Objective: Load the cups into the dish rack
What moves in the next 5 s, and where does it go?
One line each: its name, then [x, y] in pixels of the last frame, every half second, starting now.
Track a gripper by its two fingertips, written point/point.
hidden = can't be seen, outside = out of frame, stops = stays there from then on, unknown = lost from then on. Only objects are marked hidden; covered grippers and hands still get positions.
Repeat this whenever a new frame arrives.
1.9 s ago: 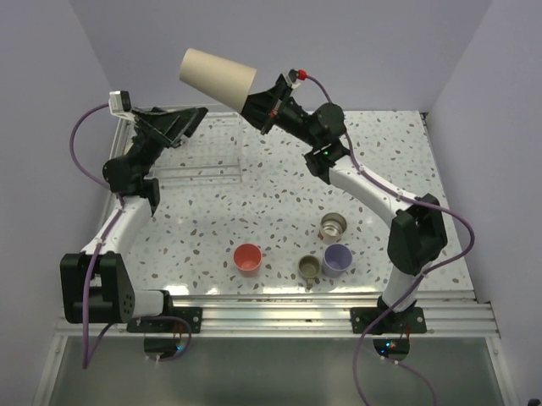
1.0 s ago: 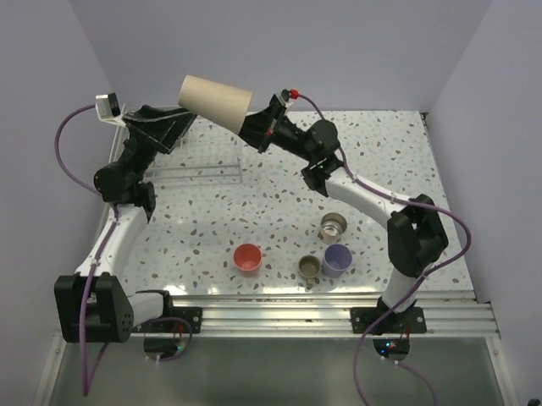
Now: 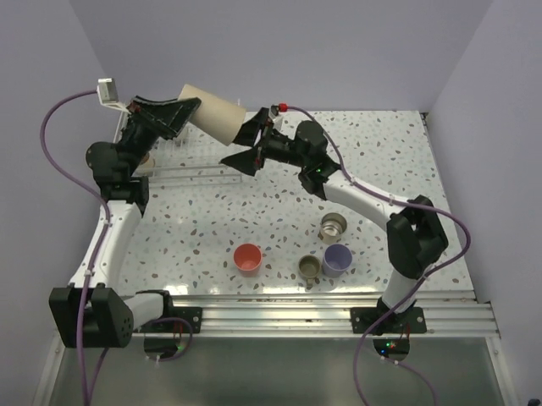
tall beige cup: [213, 114] [194, 124] [176, 134] [167, 145] [166, 149] stops
cream cup with brown band: [332, 228] [332, 228] [332, 228] [332, 228] [332, 228] [332, 228] [332, 228] [332, 228] [332, 228] [331, 227] [287, 148]
robot's left gripper: [194, 96]/[197, 97] [171, 88]/[186, 86] [158, 117]/[179, 114] [150, 130]/[170, 127] [152, 135]/[171, 132] [149, 139]/[171, 134] [144, 140]/[172, 132] [145, 125]/[173, 114] [151, 155]/[179, 145] [149, 161]/[178, 151] [162, 146]/[189, 140]
robot's right gripper: [221, 137]/[223, 159] [270, 137]/[288, 152] [296, 155]/[320, 166] [304, 157]/[328, 167] [306, 160]/[331, 169] [307, 165]/[332, 174] [311, 177]/[337, 185] [309, 218]/[332, 218] [312, 226]/[328, 225] [321, 225]/[322, 224] [283, 141]/[284, 141]

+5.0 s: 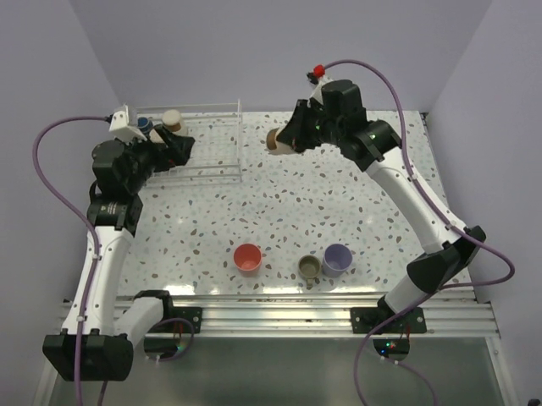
cream cup with brown band: [283, 141] [250, 95] [244, 96] [235, 105] [227, 115] [225, 117] [226, 118] [228, 115] [226, 87] [212, 108] [206, 119]
robot's left gripper: [165, 144]/[192, 138] [200, 113]/[208, 117] [210, 118]/[205, 120] [216, 120]/[210, 119] [217, 119]/[211, 119] [218, 116]/[216, 117] [224, 111]/[222, 112] [228, 107]/[226, 106] [217, 78]/[228, 77] [201, 99]/[219, 97] [196, 110]/[215, 110]
robot's right gripper: [279, 137]/[280, 137] [253, 89]/[254, 90] [249, 87]/[249, 88] [239, 100]/[239, 101] [231, 109]/[231, 110] [229, 110]/[229, 111] [228, 117]/[229, 118] [231, 116]/[235, 122] [282, 123]/[292, 131] [291, 150]/[304, 155] [291, 156]/[311, 162]

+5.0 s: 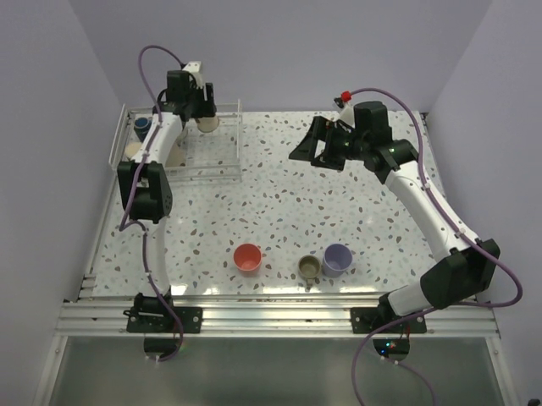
small olive-grey mug: [309, 268] [309, 268] [309, 268] [309, 268] [309, 268] [309, 268] [309, 268] [305, 263] [296, 252] [276, 170] [262, 120]
robot's left gripper: [196, 110]/[215, 110] [195, 117]/[214, 117] [189, 116]/[213, 116] [185, 100]/[211, 98] [183, 91]/[211, 86] [186, 148]/[214, 144] [185, 159]/[212, 154] [185, 162]/[213, 157] [184, 158]/[212, 154] [183, 135]/[213, 133] [192, 97]/[212, 94]
robot's right gripper: [291, 156]/[311, 162] [291, 158]/[312, 164] [292, 157]/[314, 163] [291, 158]/[314, 163] [273, 209]/[298, 201] [296, 252]/[306, 247] [295, 271]/[304, 266] [292, 275]/[299, 272] [289, 260]/[291, 258] [277, 160]/[280, 160] [254, 103]/[255, 105]

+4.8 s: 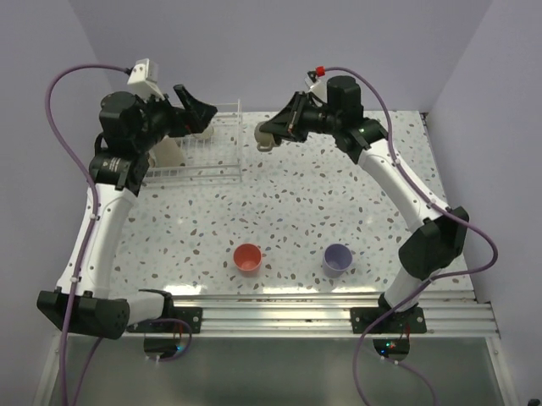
small olive-grey mug: [268, 135] [253, 97] [242, 87] [231, 99] [228, 106] [229, 108] [229, 110] [230, 109] [230, 111] [222, 109] [210, 109]
robot's left gripper: [188, 110]/[215, 108] [211, 92]/[219, 97] [228, 93]/[230, 101] [229, 88]/[232, 100] [229, 90]/[234, 99] [228, 94]/[233, 100] [229, 97]/[234, 104] [230, 96]/[235, 103] [231, 102]/[236, 106] [223, 101]/[228, 104] [208, 101]/[218, 100]
robot's right gripper: [261, 129]/[263, 130] [252, 82]/[251, 85] [249, 73]/[247, 75] [232, 89]/[230, 92] [228, 98]/[227, 100] [230, 100]/[229, 102] [230, 100]/[229, 102] [230, 100]/[229, 102] [236, 93]/[231, 106] [239, 99]/[236, 112] [254, 108]/[253, 118]

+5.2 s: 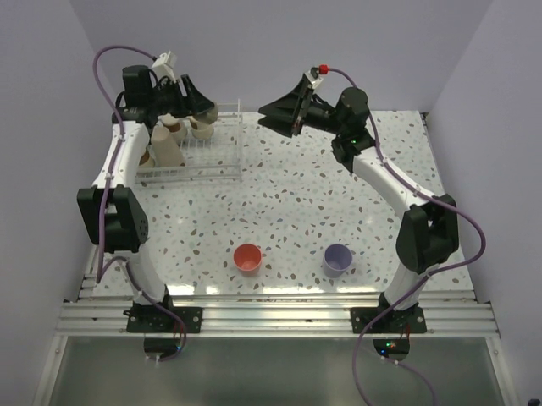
small olive-grey mug: [206, 113] [210, 135] [207, 146] [201, 153] [196, 153] [196, 152] [196, 152] [196, 152] [196, 152] hidden hidden
robot's left gripper: [200, 106]/[213, 104] [203, 130]/[219, 128] [199, 143]/[216, 141] [194, 149]/[211, 148] [187, 149]/[205, 148] [183, 149]/[208, 148] [185, 136]/[210, 134] [193, 114]/[221, 112] [198, 147]/[225, 144] [191, 160]/[218, 156] [189, 160]/[217, 156]
robot's right gripper: [259, 111]/[258, 121] [262, 115]/[262, 124] [263, 121]/[264, 130] [264, 127]/[265, 135] [264, 129]/[265, 138] [265, 131]/[266, 139] [267, 134]/[269, 141] [273, 173]/[282, 177] [264, 247]/[274, 243] [260, 255]/[268, 251] [262, 256]/[262, 255]

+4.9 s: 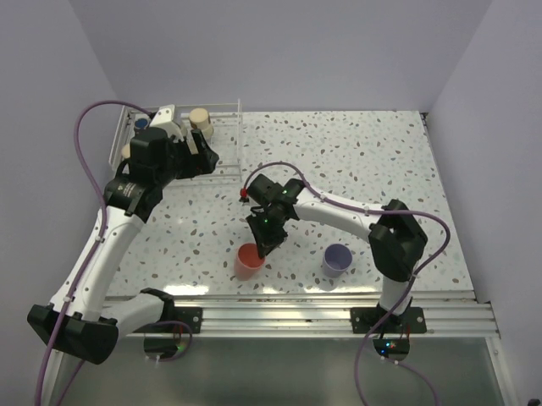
coral red cup: [249, 261] [258, 209] [268, 95] [258, 86] [243, 99] [236, 105] [231, 105] [218, 86] [206, 97] [222, 105] [221, 114]
robot's left gripper: [190, 160]/[217, 156] [189, 146]/[219, 142] [219, 113]/[218, 107] [231, 105]/[223, 103] [231, 102]/[222, 98] [228, 98]/[222, 97] [224, 97]/[221, 99] [201, 78]/[207, 78] [190, 87]/[204, 83] [210, 92]/[227, 93] [212, 103]/[230, 104]
robot's right gripper: [260, 256]/[262, 255] [274, 207]/[274, 207] [279, 109]/[279, 109] [266, 103]/[266, 103] [250, 117]/[250, 117] [247, 121]/[247, 121] [250, 118]/[253, 138] [282, 120]/[291, 138] [284, 132]/[296, 148] [286, 133]/[299, 148] [291, 132]/[305, 147]

